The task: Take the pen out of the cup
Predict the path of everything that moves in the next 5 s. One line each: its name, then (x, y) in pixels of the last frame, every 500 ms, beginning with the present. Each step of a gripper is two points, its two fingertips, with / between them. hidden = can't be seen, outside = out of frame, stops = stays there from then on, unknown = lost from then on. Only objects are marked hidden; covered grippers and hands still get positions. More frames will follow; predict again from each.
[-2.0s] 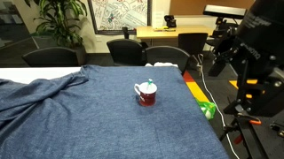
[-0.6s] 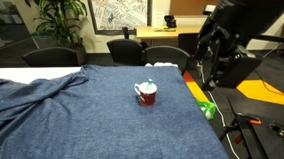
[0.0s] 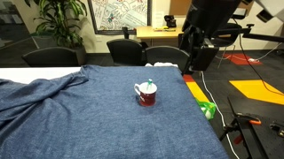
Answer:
gripper: (182, 50)/(187, 72) (177, 52)/(189, 75) (180, 60)/(192, 81) (195, 50)/(208, 71) (192, 42)/(210, 61) (190, 44)/(209, 61) (188, 38)/(206, 55) (183, 33)/(203, 46) (174, 51)/(194, 61) (169, 63)/(188, 72) (166, 64)/(184, 71)

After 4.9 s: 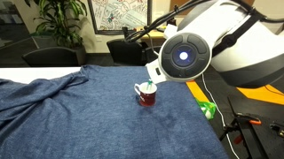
green and white marker pen: (148, 89) (148, 89) (148, 89) hidden hidden hidden hidden hidden hidden hidden (145, 83)
gripper: (166, 64)/(185, 71) (165, 64)/(184, 71) (158, 68)/(176, 73) (149, 73)/(165, 77) (145, 79)/(159, 83) (143, 81)/(155, 84) (142, 81)/(152, 84) (143, 82)/(153, 85) (146, 82)/(149, 83) (145, 81)/(149, 82) (146, 72)/(150, 73)

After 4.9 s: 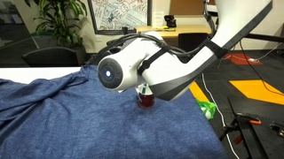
green and white marker pen: (146, 84) (142, 73) (134, 67) (128, 65) (122, 66) (116, 68) (107, 89) (111, 108) (114, 116) (116, 124) (116, 132)
gripper: (146, 74)/(150, 75) (144, 61)/(148, 62) (135, 55)/(140, 57) (127, 53)/(132, 54) (116, 52)/(121, 52) (108, 60)/(113, 58) (96, 80)/(102, 78) (97, 101)/(102, 98) (102, 111)/(106, 108) (105, 119)/(109, 116) (100, 125)/(111, 116)

